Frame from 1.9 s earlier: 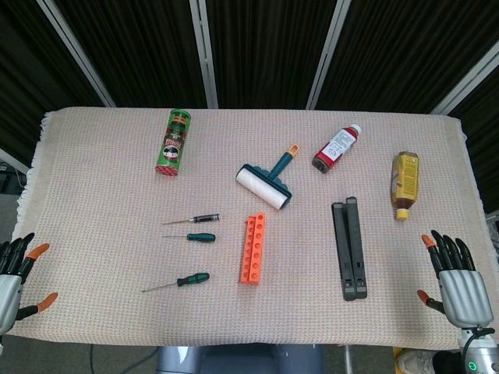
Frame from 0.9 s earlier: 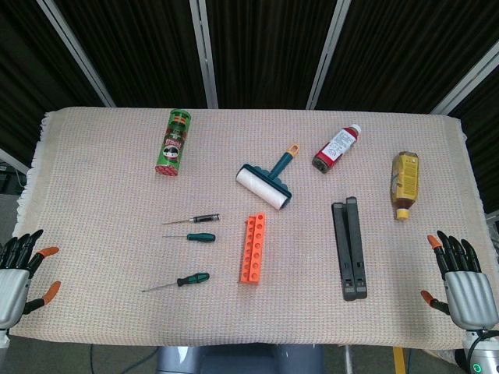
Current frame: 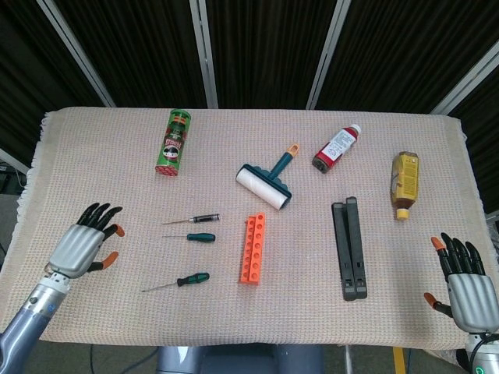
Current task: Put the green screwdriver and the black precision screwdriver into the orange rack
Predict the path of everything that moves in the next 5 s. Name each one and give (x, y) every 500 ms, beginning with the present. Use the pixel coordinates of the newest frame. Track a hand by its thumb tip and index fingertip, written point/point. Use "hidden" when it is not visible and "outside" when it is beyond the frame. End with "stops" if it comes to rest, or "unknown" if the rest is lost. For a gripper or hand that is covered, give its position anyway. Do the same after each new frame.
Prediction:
green-handled screwdriver: (196, 237) (196, 237) (196, 237) (196, 237) (197, 236) (202, 235) (215, 222) (239, 208) (259, 205) (266, 202) (269, 200)
left hand: (117, 253)/(122, 235) (167, 242)/(174, 228) (193, 243)/(200, 229) (202, 243)/(207, 230) (205, 242)/(209, 230) (210, 239)/(213, 228) (221, 224)/(223, 211) (241, 209)/(242, 194) (260, 206)/(261, 192) (268, 203)/(269, 189) (271, 202)/(272, 188)
right hand: (425, 294)/(433, 238) (430, 296)/(439, 239) (435, 298)/(446, 241) (440, 300)/(453, 243) (443, 301)/(456, 244) (444, 302)/(458, 245) (444, 301)/(458, 244) (446, 301)/(462, 244) (447, 299)/(464, 243) (449, 299)/(466, 242) (451, 298)/(468, 242)

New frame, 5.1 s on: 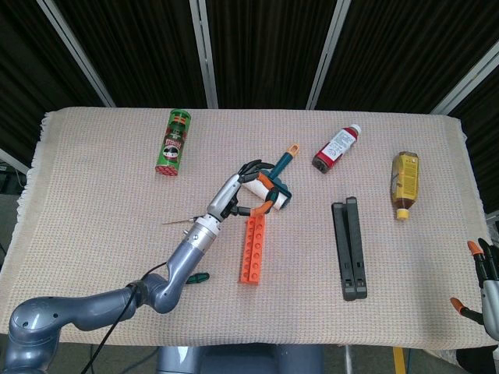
green-handled screwdriver: (270, 199) (272, 198) (274, 199) (273, 207) (269, 223) (269, 237) (271, 243) (271, 245) (265, 241) stops
orange rack: (253, 249) (253, 249) (253, 249) (254, 250) (259, 256) (261, 262) (261, 264) stops
left hand: (271, 202)/(272, 188) (274, 200)/(275, 187) (275, 201)/(276, 188) (274, 210)/(276, 197) (266, 226)/(270, 212) (264, 241)/(270, 228) (268, 248)/(273, 235) (268, 249)/(275, 230) (265, 244)/(279, 210) (243, 231)/(257, 200) (179, 226)/(182, 217)

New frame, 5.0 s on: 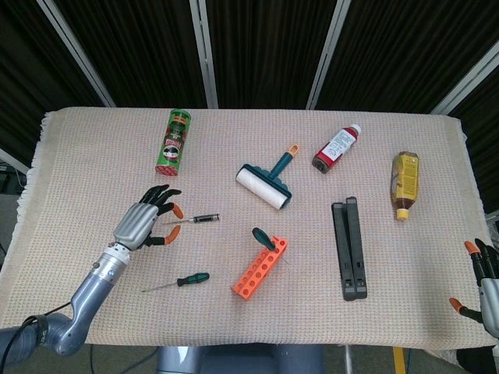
green-handled screwdriver: (266, 242) (266, 242) (266, 242) (270, 244) (276, 247) (277, 248) (280, 249) stops
left hand: (179, 226)/(182, 217) (196, 229)/(205, 203) (246, 240)/(263, 219) (264, 237)/(282, 219) (272, 242)/(292, 225) (280, 240)/(299, 223) (277, 234)/(297, 217) (257, 226)/(274, 221) (215, 217)/(221, 215) (189, 217)/(188, 206) (205, 221)/(204, 209)
right hand: (450, 298)/(465, 242) (448, 299)/(463, 242) (452, 303)/(470, 246) (457, 305)/(475, 248) (459, 307)/(479, 250) (461, 308)/(482, 251) (462, 308)/(483, 251) (459, 306)/(480, 249) (455, 305)/(473, 249) (452, 305)/(470, 248) (457, 305)/(476, 248)

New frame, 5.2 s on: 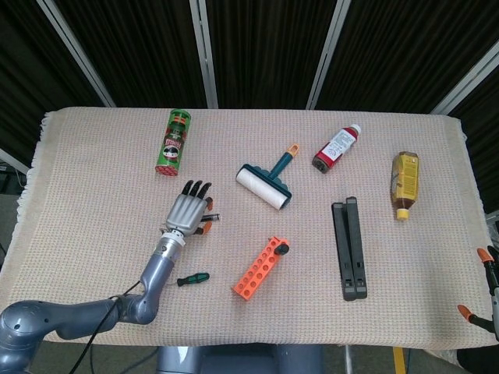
black precision screwdriver: (198, 219) (198, 219) (198, 218) (206, 214) (224, 220) (242, 243) (253, 266) (259, 268) (262, 272) (256, 277) (250, 279)
left hand: (211, 222)/(211, 210) (211, 223)/(214, 211) (210, 221)/(213, 212) (215, 218)/(219, 210) (228, 223)/(232, 213) (241, 246)/(247, 234) (251, 270)/(259, 258) (257, 272)/(265, 260) (259, 277)/(267, 266) (253, 281)/(261, 271) (247, 283)/(255, 273)

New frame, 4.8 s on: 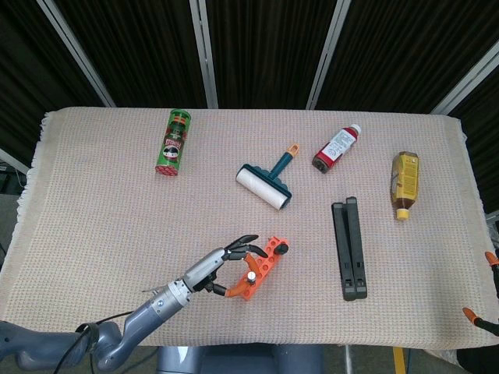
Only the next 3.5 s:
left hand: (249, 284)/(257, 273) (245, 283)/(254, 273) (246, 286)/(255, 276) (249, 288)/(257, 278) (248, 288)/(257, 277) (247, 286)/(256, 276) (245, 284)/(263, 246) (216, 267)/(232, 234)

